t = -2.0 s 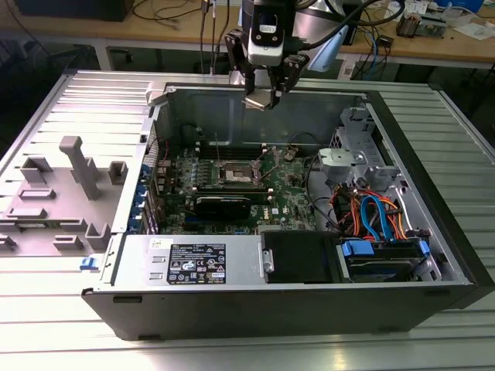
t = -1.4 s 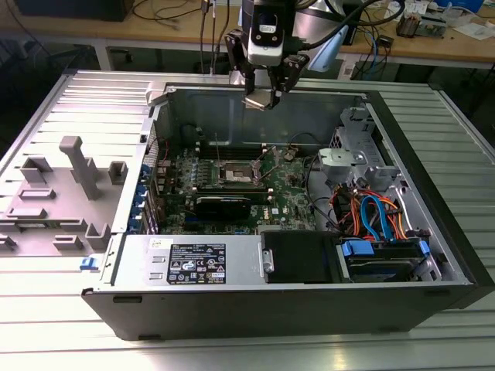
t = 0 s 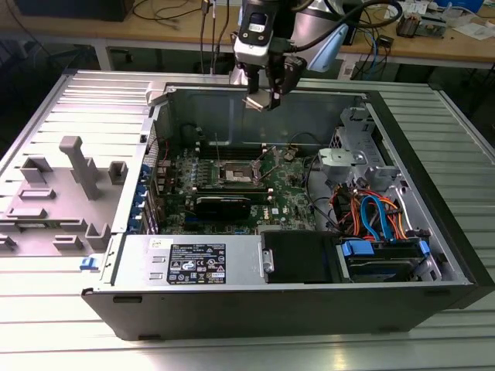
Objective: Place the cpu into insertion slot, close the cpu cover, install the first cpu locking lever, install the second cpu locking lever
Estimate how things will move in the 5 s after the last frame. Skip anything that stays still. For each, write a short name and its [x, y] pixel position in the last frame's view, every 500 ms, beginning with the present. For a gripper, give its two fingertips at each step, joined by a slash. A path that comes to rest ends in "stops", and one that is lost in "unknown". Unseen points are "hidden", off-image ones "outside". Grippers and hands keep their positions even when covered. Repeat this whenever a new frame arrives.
gripper: [272, 106]/[254, 95] [272, 107]/[255, 95] [272, 109]/[257, 95] [271, 110]/[259, 96] [271, 111]/[260, 96] [270, 112]/[261, 97] stops

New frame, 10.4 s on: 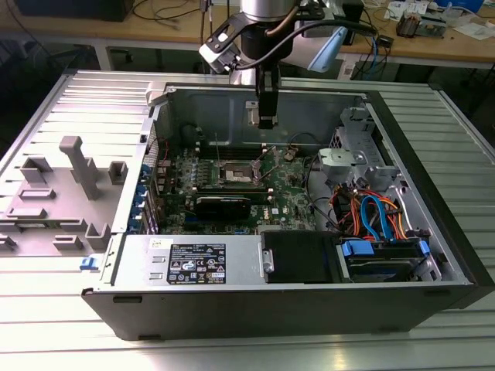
silver cpu chip: [264, 117] [263, 119] [263, 120] [263, 122] [263, 124] [262, 126] stops
gripper: [265, 127]/[264, 111] [265, 129]/[264, 113] [265, 130]/[264, 115] [264, 132]/[264, 116] [264, 135]/[263, 119] [264, 136]/[263, 121] [264, 138]/[263, 122] stops

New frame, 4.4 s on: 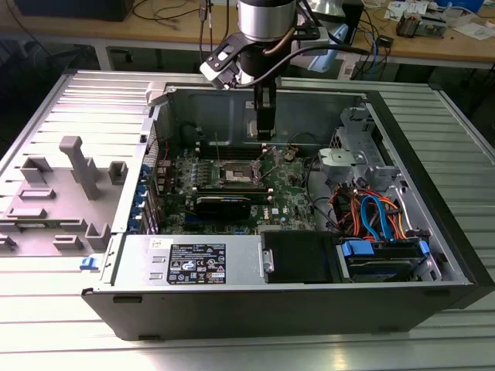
silver cpu chip: [262, 128] [262, 129] [262, 130] [261, 131] [261, 132] [261, 134] [261, 134] [261, 134] [261, 136] stops
gripper: [264, 138]/[263, 123] [263, 140]/[262, 124] [262, 141]/[262, 125] [262, 141]/[262, 125] [262, 141]/[262, 125] [262, 143]/[261, 127] [262, 144]/[261, 128] [262, 145]/[260, 129] stops

